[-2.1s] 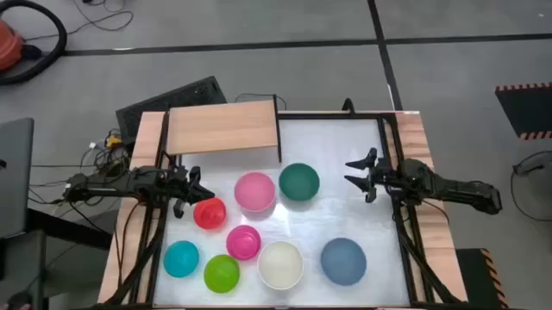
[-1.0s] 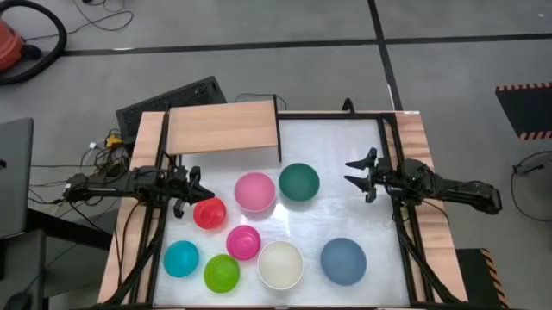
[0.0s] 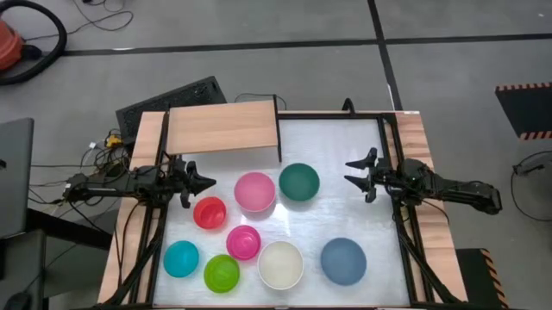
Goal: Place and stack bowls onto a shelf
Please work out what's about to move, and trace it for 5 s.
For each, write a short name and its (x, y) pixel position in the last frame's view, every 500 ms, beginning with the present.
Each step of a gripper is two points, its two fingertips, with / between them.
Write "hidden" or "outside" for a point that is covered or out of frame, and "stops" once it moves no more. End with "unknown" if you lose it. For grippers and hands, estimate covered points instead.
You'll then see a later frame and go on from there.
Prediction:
robot's left gripper: (216, 183)/(216, 183) (215, 179)/(215, 179) (215, 177)/(215, 177) (215, 173)/(215, 173) (204, 160)/(204, 161) (167, 134)/(162, 143) (205, 135)/(207, 144) (198, 132)/(202, 140) (184, 121)/(189, 128) stops
robot's right gripper: (343, 176)/(345, 164) (345, 173)/(344, 166) (345, 170)/(344, 166) (345, 168)/(345, 164) (352, 157)/(351, 153) (370, 138)/(370, 132) (376, 125)/(381, 115) (338, 138)/(352, 127) (320, 159)/(333, 150) (310, 173)/(321, 163) (316, 181)/(318, 178)

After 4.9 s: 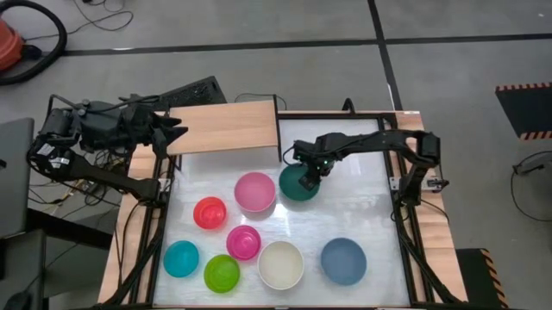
dark green bowl: (299, 182) (313, 185) (290, 141) (260, 116) (254, 125) (257, 121) (256, 120) (254, 120) (252, 119) (244, 118) (235, 117)
robot's right gripper: (313, 181)/(319, 175) (326, 175)/(327, 175) (304, 128)/(304, 128) (269, 101)/(270, 101) (265, 116)/(265, 116) (271, 114)/(272, 113) (265, 111)/(269, 108) (273, 96)/(277, 92) (284, 116)/(284, 116) (262, 119)/(262, 119) (251, 115)/(251, 114)

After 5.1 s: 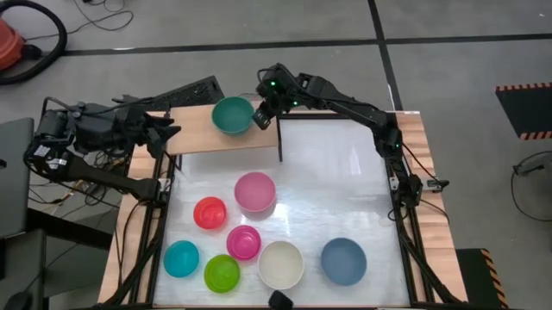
dark green bowl: (233, 116) (230, 117) (217, 119) stops
robot's right gripper: (257, 111)/(257, 111) (261, 112)/(261, 112) (239, 116)/(239, 116) (244, 111)/(244, 110) (227, 108)/(227, 107) (247, 114)/(248, 114) (233, 108)/(233, 108) (275, 134)/(276, 132) (330, 176)/(336, 165) (352, 231)/(359, 220) (352, 245)/(358, 234)

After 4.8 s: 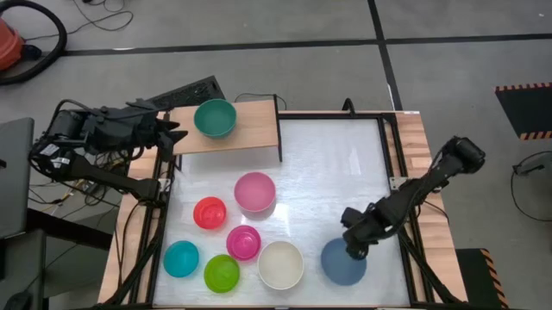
grey-blue bowl: (343, 261) (346, 260) (302, 190) (259, 120) (225, 104) (220, 110) (222, 117) stops
robot's right gripper: (355, 243)/(361, 232) (353, 246)/(354, 243) (328, 200)/(328, 200) (273, 102)/(273, 102) (235, 94)/(235, 94) (229, 100)/(229, 100) (228, 104)/(230, 103) (227, 100)/(231, 98) (223, 95)/(227, 91) (224, 114)/(224, 113) (249, 121)/(249, 120)

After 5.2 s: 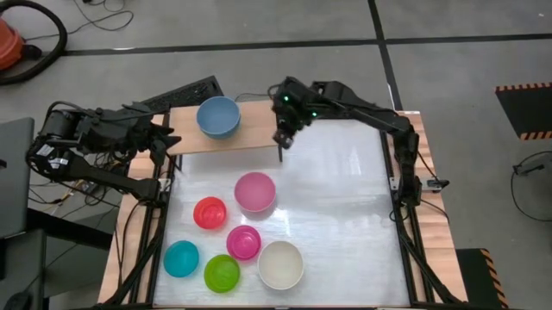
light pink bowl: (254, 192) (254, 192) (254, 192) (257, 192) (252, 186) (241, 152) (229, 109) (224, 105) (225, 106) (224, 113) (227, 115)
robot's right gripper: (276, 134)/(279, 130) (276, 166)/(285, 157) (271, 185)/(281, 177) (269, 188)/(279, 183) (276, 188)/(276, 188) (252, 131)/(253, 130) (242, 93)/(242, 93) (240, 95)/(241, 94) (241, 98)/(241, 98) (238, 100)/(239, 99) (236, 94)/(241, 91)

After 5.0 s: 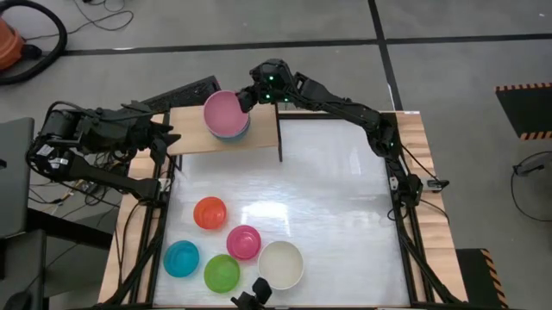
light pink bowl: (227, 115) (227, 115) (227, 115) (228, 115) (232, 116) (234, 112) (236, 112) (238, 111) stops
robot's right gripper: (236, 94)/(241, 91) (239, 90)/(244, 85) (239, 96)/(244, 91) (238, 102)/(243, 97) (240, 100)/(240, 99) (245, 97)/(245, 96) (249, 91)/(250, 91) (248, 94)/(250, 92) (246, 93)/(251, 87) (244, 91)/(244, 91) (244, 86)/(244, 86)

